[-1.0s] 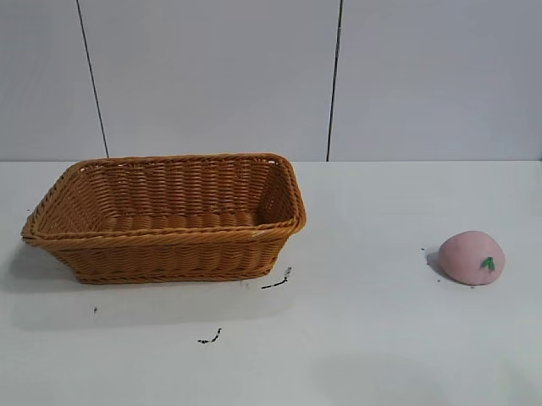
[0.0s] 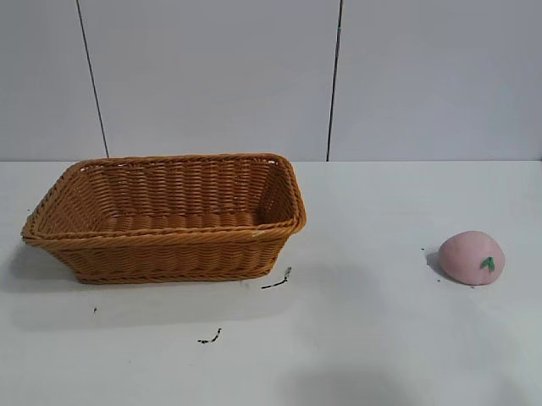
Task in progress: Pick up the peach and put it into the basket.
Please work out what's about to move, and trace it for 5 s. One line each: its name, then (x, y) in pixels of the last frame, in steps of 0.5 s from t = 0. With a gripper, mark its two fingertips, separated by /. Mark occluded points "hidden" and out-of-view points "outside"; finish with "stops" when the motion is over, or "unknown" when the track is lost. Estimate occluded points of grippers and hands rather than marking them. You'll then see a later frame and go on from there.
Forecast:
pink peach: (471, 257) (471, 257) (471, 257) (472, 257) (474, 244) (478, 218) (484, 120) (352, 128) (208, 155) (204, 211) (205, 223)
black robot gripper: outside outside (462, 214)/(540, 206) (447, 259)/(530, 257) (449, 246)/(519, 242) (465, 220)/(509, 210) (476, 124)/(507, 108) (346, 134)/(372, 118) (204, 162)/(224, 146) (189, 209)/(222, 193) (171, 151)/(243, 137)

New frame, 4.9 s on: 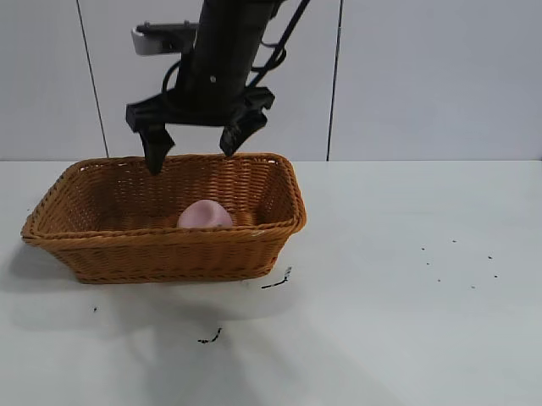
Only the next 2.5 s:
black robot gripper: (155, 174)/(228, 156) (231, 88)/(302, 85) (375, 83)/(444, 84) (421, 66)/(500, 69) outside outside

